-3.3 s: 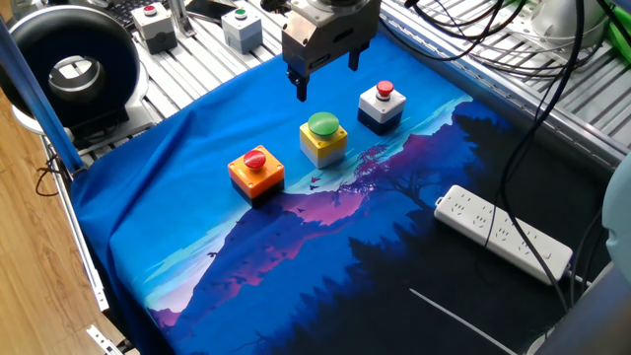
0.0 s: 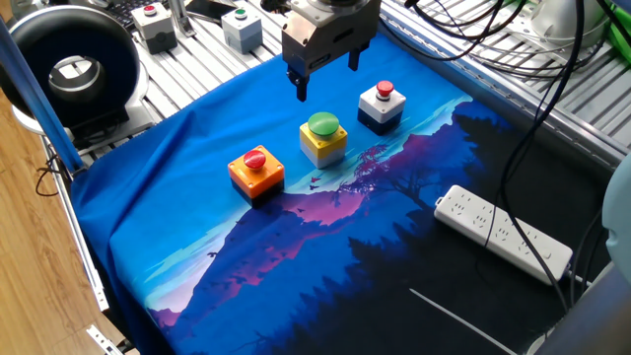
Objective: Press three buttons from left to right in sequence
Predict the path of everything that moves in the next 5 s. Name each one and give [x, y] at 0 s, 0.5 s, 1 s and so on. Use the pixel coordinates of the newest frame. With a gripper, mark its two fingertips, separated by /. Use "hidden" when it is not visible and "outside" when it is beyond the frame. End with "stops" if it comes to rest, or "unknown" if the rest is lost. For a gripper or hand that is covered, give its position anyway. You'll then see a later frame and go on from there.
robot gripper: [302, 100]/[353, 69] [302, 100]/[353, 69] [302, 100]/[353, 69] [305, 101]/[354, 69] [300, 101]/[350, 69] [276, 95]/[333, 70] [241, 88]/[307, 76] [220, 81]/[288, 75] [219, 78]/[285, 66] [243, 82]/[298, 64] [257, 89]/[309, 67]

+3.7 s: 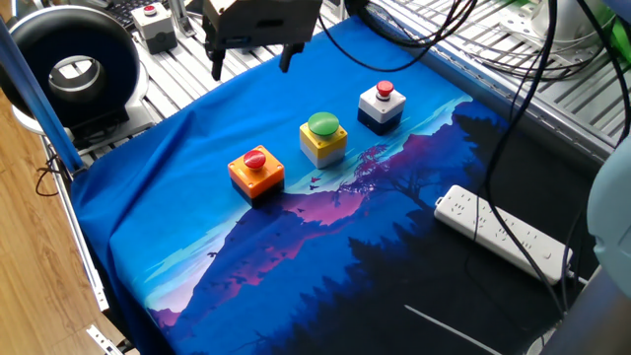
robot gripper: [216, 79]/[284, 71] [222, 77]/[286, 62] [251, 85]/[303, 66] [260, 91]/[311, 68] [262, 92]/[311, 66] [255, 90]/[297, 60] [255, 76]/[289, 41] [264, 61]/[289, 29] [273, 60]/[288, 38] [282, 65]/[291, 56] [303, 65]/[309, 60]

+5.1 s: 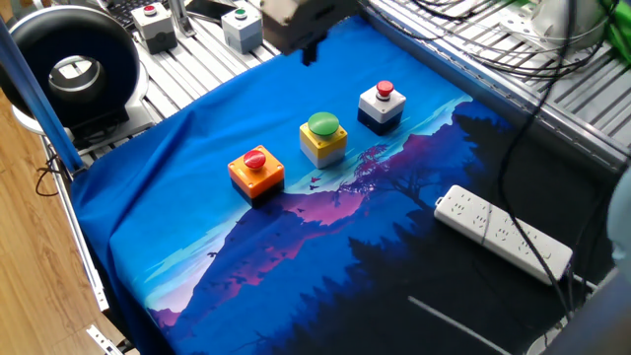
robot gripper: [307, 65]/[313, 61] [328, 70]/[335, 66] [342, 76]/[349, 72] [349, 80]/[356, 76] [344, 83]/[352, 80] [341, 76]/[350, 74] [353, 58]/[362, 56] [374, 51]/[382, 48] [387, 61]/[393, 58] [388, 65]/[393, 61] [383, 70]/[388, 66]

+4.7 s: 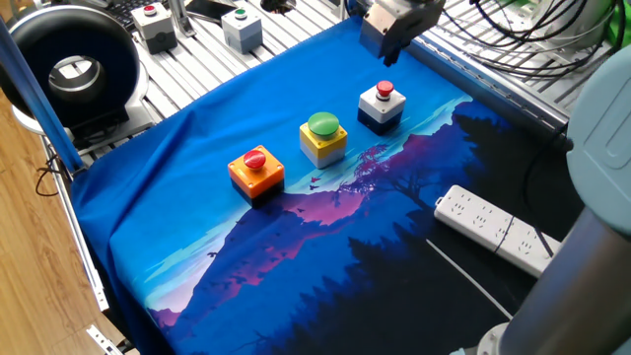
robot gripper: [387, 66]/[392, 62] [381, 71]/[386, 67] [380, 73]/[385, 69] [381, 74]/[385, 70] [386, 80]/[391, 76] [398, 90]/[403, 86] [398, 87]/[403, 83] [385, 89]/[390, 85] stops

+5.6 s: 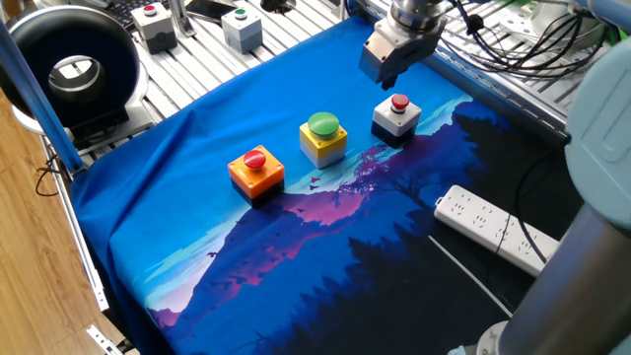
yellow box with green button: [323, 140] [323, 140] [323, 140] [323, 140] [323, 140] [323, 140] [323, 141] [327, 146] [346, 171] [350, 177] [350, 177]
robot gripper: [385, 89]/[391, 85] [379, 96]/[385, 93] [381, 98]/[387, 95] [373, 101]/[379, 98] [350, 104]/[357, 101] [327, 107]/[334, 105] [324, 117]/[330, 114] [323, 120]/[329, 117] [334, 100]/[341, 97] [329, 94]/[337, 91] [317, 91]/[326, 89]

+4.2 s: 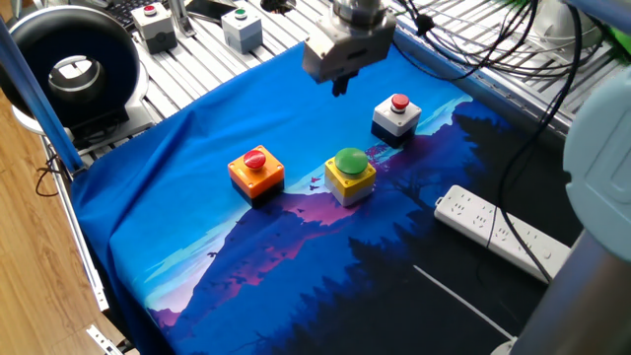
robot gripper: [336, 96]/[343, 93] [324, 93]/[332, 90] [313, 90]/[321, 88] [309, 88]/[318, 86] [309, 87]/[317, 85] [317, 86]/[326, 83] [336, 81]/[344, 78] [323, 89]/[332, 86] [300, 106]/[309, 104] [285, 132]/[294, 130] [280, 147]/[288, 145]

